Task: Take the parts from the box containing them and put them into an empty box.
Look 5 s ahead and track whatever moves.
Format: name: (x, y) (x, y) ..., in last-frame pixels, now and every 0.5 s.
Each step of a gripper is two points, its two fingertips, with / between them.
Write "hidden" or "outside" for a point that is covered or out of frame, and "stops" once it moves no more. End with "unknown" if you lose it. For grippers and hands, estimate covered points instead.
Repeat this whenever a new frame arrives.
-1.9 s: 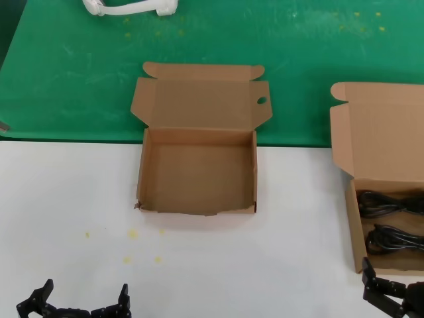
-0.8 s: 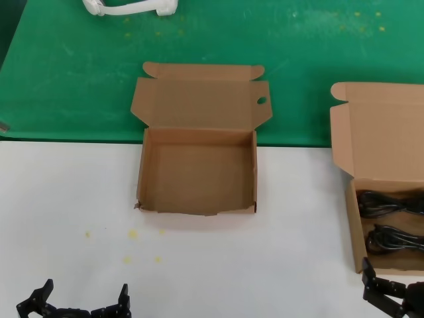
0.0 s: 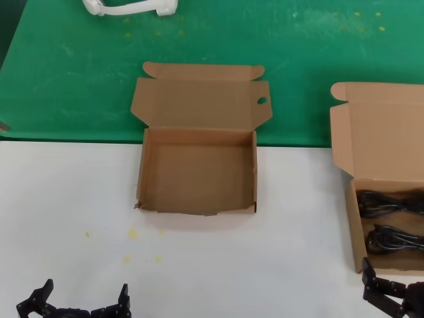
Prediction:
coiled black power cable: (407, 241) (407, 241) (407, 241) (407, 241) (407, 241) (409, 229) (409, 229) (409, 229) (408, 221) (411, 211) (410, 205)
right gripper: (365, 258)/(423, 257) (365, 258)/(423, 257) (397, 254)/(423, 245) (414, 250)/(423, 229) (416, 246)/(423, 215) (412, 231)/(423, 202) (413, 239)/(423, 205) (412, 236)/(423, 201) (410, 225)/(423, 195) (410, 218)/(423, 193) (409, 211)/(421, 198)

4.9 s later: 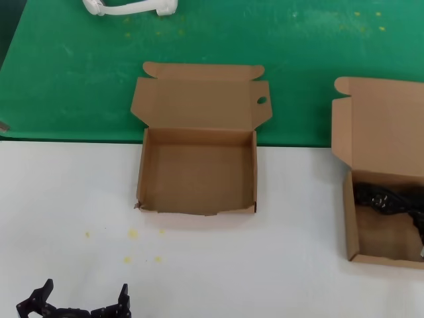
coiled black power cable: (411, 205) (407, 202) (410, 192) (413, 187) (402, 181) (349, 153) (272, 131) (205, 125) (217, 146) (225, 145) (226, 144)
right gripper: (409, 212)/(421, 197) (411, 207)/(417, 199) (414, 197)/(420, 190) (418, 191)/(423, 184) (407, 183)/(412, 176) (351, 158)/(357, 152) (273, 138)/(278, 133) (207, 133)/(213, 127) (206, 152)/(220, 131) (221, 147)/(234, 120) (280, 162)/(310, 120)

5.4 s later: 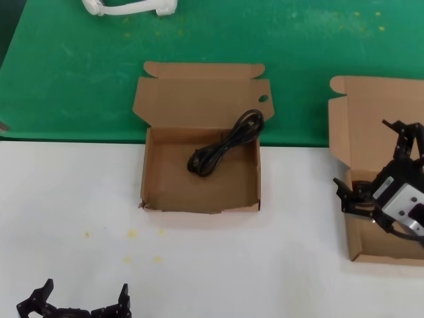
right gripper: (335, 180)/(384, 121) (317, 178)/(376, 119) (301, 173)/(369, 123) (302, 175)/(378, 138) (323, 195)/(402, 172) (356, 236)/(423, 229) (364, 249)/(423, 245) (367, 254)/(423, 252) stops

